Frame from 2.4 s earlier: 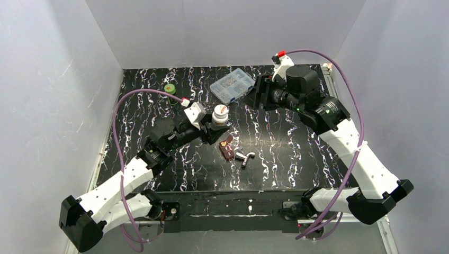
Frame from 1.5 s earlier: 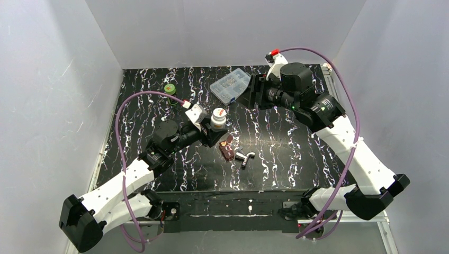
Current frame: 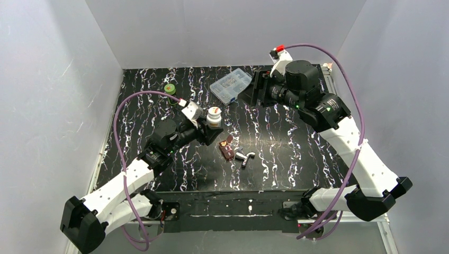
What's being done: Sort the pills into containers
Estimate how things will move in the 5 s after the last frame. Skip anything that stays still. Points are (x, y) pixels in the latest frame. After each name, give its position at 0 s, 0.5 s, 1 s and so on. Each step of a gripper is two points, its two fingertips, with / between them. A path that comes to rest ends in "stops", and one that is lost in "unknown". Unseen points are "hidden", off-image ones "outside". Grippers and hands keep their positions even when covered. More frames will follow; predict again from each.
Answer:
white pill bottle: (214, 119) (211, 118) (208, 116) (210, 112) (218, 116) (227, 116) stops
left gripper: (223, 130)/(210, 120) (221, 129)/(208, 119) (219, 127)/(205, 117) (220, 123)/(206, 114) (228, 129)/(215, 117) (236, 129)/(224, 115) (236, 132)/(224, 117) (236, 130)/(224, 116) (236, 129)/(224, 115) stops
right gripper: (249, 105)/(240, 96) (251, 104)/(241, 96) (253, 103)/(241, 95) (250, 100)/(238, 92) (236, 96)/(224, 90) (232, 97)/(220, 96) (234, 95)/(221, 94) (232, 103)/(219, 101) (235, 98)/(222, 98) (232, 97)/(220, 95) (229, 104)/(217, 102)

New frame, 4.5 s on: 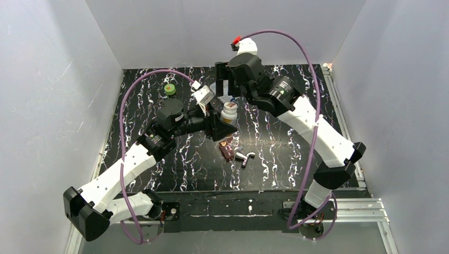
white pill bottle: (228, 115) (229, 114) (226, 112) (229, 114) (231, 113) (232, 112) (232, 113) (231, 109) (232, 111) (235, 115) (237, 112)
left gripper: (237, 129)/(224, 115) (238, 127)/(225, 114) (236, 125)/(222, 112) (239, 127)/(226, 113) (241, 126)/(227, 112) (242, 126)/(228, 112) (242, 122)/(227, 109) (240, 117)/(225, 105) (240, 124)/(227, 110) (242, 129)/(229, 115) (245, 125)/(231, 111)
right gripper: (232, 97)/(220, 95) (230, 104)/(217, 102) (236, 87)/(223, 84) (231, 100)/(218, 98) (235, 97)/(222, 95) (236, 96)/(223, 94) (233, 104)/(220, 102) (235, 103)/(222, 100) (242, 94)/(227, 91) (240, 92)/(225, 89) (236, 100)/(221, 96)

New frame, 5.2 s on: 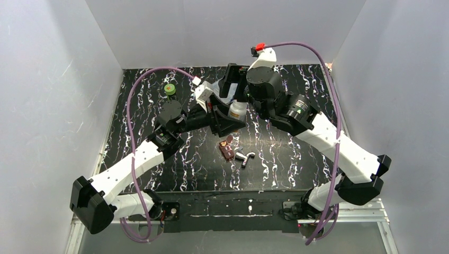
white pill bottle: (237, 112) (232, 112) (227, 119) (226, 122) (226, 123) (226, 123) (226, 123) (229, 123) (240, 124) (258, 122) (264, 118)
left gripper: (246, 124)/(232, 111) (241, 128)/(227, 114) (235, 132)/(222, 121) (234, 134)/(221, 123) (234, 135)/(221, 123) (234, 134)/(221, 122) (234, 134)/(221, 122) (236, 135)/(224, 120) (234, 136)/(223, 122) (225, 138)/(214, 130) (217, 140)/(208, 131)
right gripper: (237, 99)/(222, 95) (244, 92)/(230, 88) (242, 102)/(229, 93) (236, 114)/(225, 107) (232, 122)/(222, 116) (233, 121)/(222, 115) (232, 122)/(221, 116) (235, 121)/(225, 115) (246, 121)/(236, 116) (263, 120)/(254, 116) (266, 114)/(257, 111)

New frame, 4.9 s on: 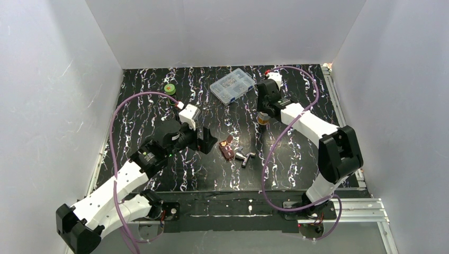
left gripper: (217, 140)/(208, 131) (216, 140)/(208, 131) (216, 141)/(208, 131) (208, 150)/(200, 137) (206, 157)/(203, 151) (216, 159)/(215, 153) (219, 158)/(219, 152) (221, 156)/(220, 151) (220, 155)/(219, 149) (220, 153)/(218, 148) (218, 151)/(216, 146)
right gripper: (267, 114)/(258, 112) (265, 113)/(254, 110) (267, 113)/(255, 110) (256, 122)/(247, 119) (245, 132)/(238, 131) (239, 136)/(234, 136) (236, 136)/(230, 136) (233, 138)/(228, 138) (232, 140)/(226, 139) (230, 141)/(225, 141) (228, 139)/(222, 139)

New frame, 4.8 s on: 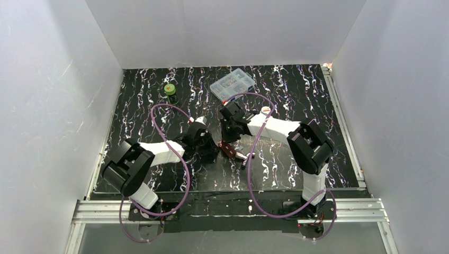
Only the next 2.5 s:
left gripper: (220, 152)/(218, 147) (215, 147)/(213, 142) (210, 142)/(208, 137) (204, 133)/(198, 119) (195, 133)/(190, 112) (192, 135)/(187, 112)
right gripper: (229, 142)/(224, 141) (226, 134)/(219, 135) (223, 127)/(214, 128) (236, 125)/(224, 126) (247, 130)/(235, 124) (249, 132)/(239, 123)

